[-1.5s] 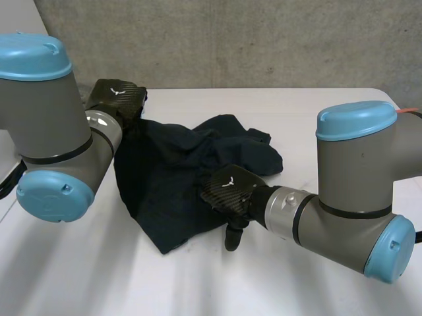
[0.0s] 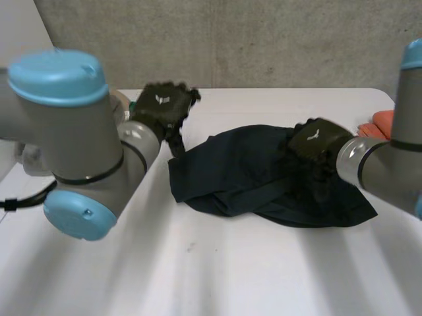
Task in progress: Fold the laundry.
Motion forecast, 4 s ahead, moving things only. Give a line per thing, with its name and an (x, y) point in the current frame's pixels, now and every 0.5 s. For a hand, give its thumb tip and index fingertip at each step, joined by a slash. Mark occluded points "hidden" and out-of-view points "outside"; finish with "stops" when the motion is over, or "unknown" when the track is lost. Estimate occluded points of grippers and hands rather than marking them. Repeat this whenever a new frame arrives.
black garment: (270, 178) (262, 110) (251, 71) (235, 136) (231, 154) (230, 161) (245, 184) (253, 188) (250, 171)
left robot hand: (180, 157)/(198, 98) outside outside (180, 137)/(190, 118) (156, 196)/(170, 163) (165, 209)/(177, 184) (181, 200)/(188, 187) (183, 183)/(192, 161) (183, 157)/(197, 115)
right robot hand: (316, 199)/(286, 168) outside outside (310, 147)/(299, 131) (319, 187)/(296, 160) (317, 195)/(298, 174) (329, 204)/(314, 190) (337, 200)/(321, 185) (333, 176)/(316, 160)

